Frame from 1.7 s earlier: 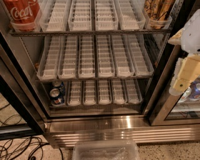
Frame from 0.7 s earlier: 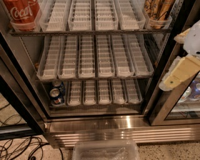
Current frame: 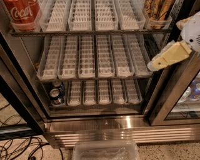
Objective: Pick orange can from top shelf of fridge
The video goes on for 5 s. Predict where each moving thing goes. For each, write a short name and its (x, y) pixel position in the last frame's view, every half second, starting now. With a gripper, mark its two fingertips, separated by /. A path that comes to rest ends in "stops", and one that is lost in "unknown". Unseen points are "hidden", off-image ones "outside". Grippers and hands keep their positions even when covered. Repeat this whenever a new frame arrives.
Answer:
robot gripper: (150, 66)/(177, 24) (147, 54)/(179, 15) (145, 49)/(179, 12) (143, 46)/(180, 10) (139, 39)/(183, 5) (136, 29)/(187, 3) (143, 28)/(193, 7) (150, 29)/(199, 11) (150, 29)/(199, 13) (146, 32)/(197, 16) (142, 34)/(194, 18)

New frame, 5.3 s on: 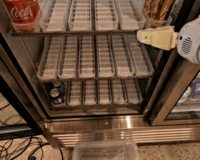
robot gripper: (139, 36)/(193, 20) (143, 33)/(185, 18) (152, 29)/(174, 20) (152, 30)/(181, 19) (145, 33)/(189, 17) (141, 32)/(191, 15) (142, 27)/(183, 14) (142, 23)/(182, 12) (143, 20)/(180, 10) (144, 17)/(178, 8) (145, 15)/(178, 7)

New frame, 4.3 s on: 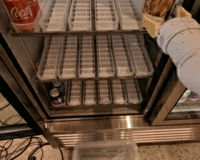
robot gripper: (144, 18)/(178, 9) (145, 16)/(178, 7) (145, 14)/(178, 5) (145, 13)/(178, 4) (145, 12)/(178, 3) (145, 11)/(178, 4) (145, 10)/(178, 3) (145, 8)/(177, 2) (146, 8)/(177, 2) (147, 8)/(175, 3) (149, 8)/(173, 4)

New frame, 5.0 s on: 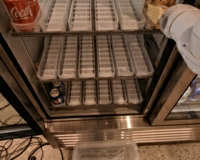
orange can: (160, 8) (160, 6) (159, 4) (159, 2) (159, 2) (159, 1) (158, 1) (158, 1) (153, 7) (149, 9) (143, 12)
robot gripper: (149, 8)/(173, 4) (149, 5)/(173, 3) (149, 2)/(173, 1) (149, 0)/(172, 0) (149, 0)/(172, 0) (148, 0)/(172, 0) (148, 0)/(172, 0) (147, 0)/(172, 0) (142, 7)/(167, 1) (138, 11)/(163, 4) (129, 16)/(156, 8)

